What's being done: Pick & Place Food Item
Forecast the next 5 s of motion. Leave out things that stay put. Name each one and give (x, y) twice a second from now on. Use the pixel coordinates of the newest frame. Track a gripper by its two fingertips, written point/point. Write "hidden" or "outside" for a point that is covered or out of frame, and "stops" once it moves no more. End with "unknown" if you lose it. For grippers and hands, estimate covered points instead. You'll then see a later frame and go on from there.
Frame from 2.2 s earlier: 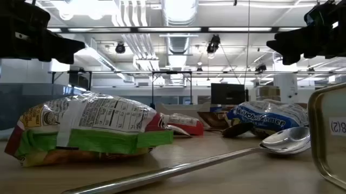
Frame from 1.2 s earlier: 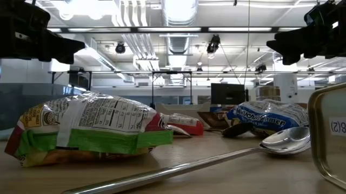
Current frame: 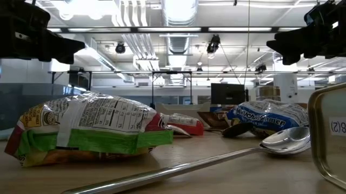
robot's left gripper: (84, 46)/(84, 46) (84, 46)/(84, 46) (84, 46)/(84, 46) (86, 39)/(86, 39) (87, 13)/(87, 13) (94, 23)/(94, 23) stops
robot's right gripper: (274, 38)/(266, 45) (274, 38)/(266, 45) (273, 40)/(266, 44) (273, 40)/(266, 41) (278, 12)/(270, 21) (275, 10)/(269, 22) outside/(276, 12) (295, 34)/(296, 46) (314, 56)/(323, 63) (337, 54)/outside outside

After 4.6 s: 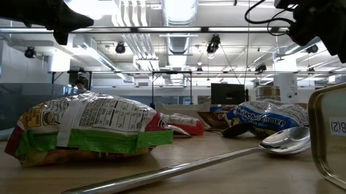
robot's left gripper: (94, 23)/(94, 23) (94, 23)/(94, 23) (94, 23)/(94, 23) (94, 22)/(94, 22) (94, 22)/(94, 22) (94, 22)/(94, 22) (92, 34)/(92, 34) (82, 60)/(82, 60) (79, 65)/(79, 65) stops
robot's right gripper: (339, 54)/outside outside outside (338, 65)/outside outside outside outside (338, 71)/(343, 76) (336, 70)/(343, 75) (345, 68)/outside (343, 72)/outside

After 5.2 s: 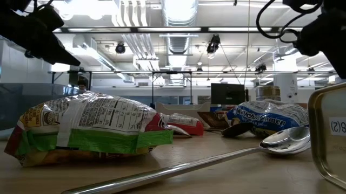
small white-capped bottle: hidden hidden hidden hidden hidden hidden hidden hidden (298, 63) (245, 59) (204, 66)
robot's left gripper: (79, 65)/(79, 65) (79, 65)/(79, 65) (79, 65)/(79, 65) (79, 65)/(79, 65) (79, 65)/(79, 65) (79, 65)/(79, 65) (79, 65)/(79, 65) (79, 65)/(79, 65) (79, 65)/(79, 65) (79, 65)/(79, 65) (94, 15)/(94, 15)
robot's right gripper: outside (342, 81)/outside (344, 84)/outside outside outside outside outside outside (294, 32)/(302, 39) (240, 39)/(247, 43) (204, 56)/(209, 58)

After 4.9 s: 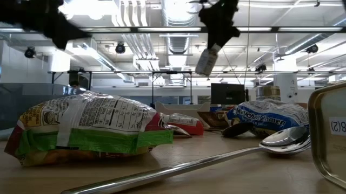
small white-capped bottle: (208, 61) (193, 83) (197, 95) (199, 98) (202, 100) (206, 104) (208, 106) stops
robot's left gripper: (93, 30)/(93, 30) (94, 17)/(94, 17) (96, 16)/(96, 15) (96, 16)/(96, 16) (96, 17)/(96, 17) (96, 17)/(96, 17) (96, 18)/(96, 18) (96, 18)/(96, 18) stops
robot's right gripper: (209, 51)/(214, 54) (194, 78)/(199, 79) (199, 91)/(204, 91) (201, 90)/(204, 91) (202, 90)/(205, 91) (206, 98)/(209, 98) (207, 98)/(209, 99) (206, 98)/(210, 99) (206, 80)/(212, 80) (218, 55)/(226, 57) (235, 52)/(244, 56)

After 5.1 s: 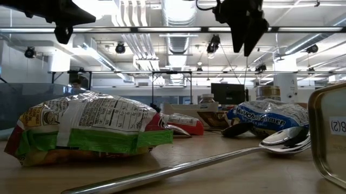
blue ramen packet: (268, 118) (268, 118) (268, 118) (268, 118) (270, 118) (270, 117) (270, 117) (270, 117) (272, 116) (247, 97) (221, 77)
dark spoon: (236, 130) (236, 130) (236, 130) (236, 130) (236, 130) (236, 130) (236, 130) (236, 130) (236, 130) (228, 130) (219, 130)
robot's right gripper: (237, 53)/(246, 57) (242, 82)/(252, 80) (240, 101)/(249, 97) (235, 104)/(244, 103) (243, 122)/(246, 117) (239, 108)/(239, 108) (236, 109)/(239, 107) (238, 122)/(242, 116) (246, 124)/(247, 122) (243, 116)/(243, 116) (216, 71)/(216, 71)

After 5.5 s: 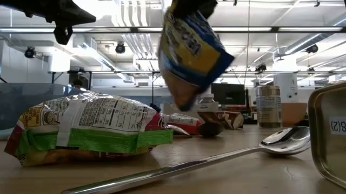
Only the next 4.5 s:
blue ramen packet: (192, 56) (165, 33) (138, 11) (121, 0) (123, 0) (124, 1) (124, 2) (123, 2) (122, 1) (119, 0)
robot's left gripper: (96, 20)/(96, 20) (107, 38)/(107, 35) (114, 41)/(105, 23) (123, 26)/outside (124, 4)/outside (125, 3)/outside outside outside outside outside
robot's right gripper: (175, 13)/(175, 13) outside outside outside outside outside outside outside outside outside

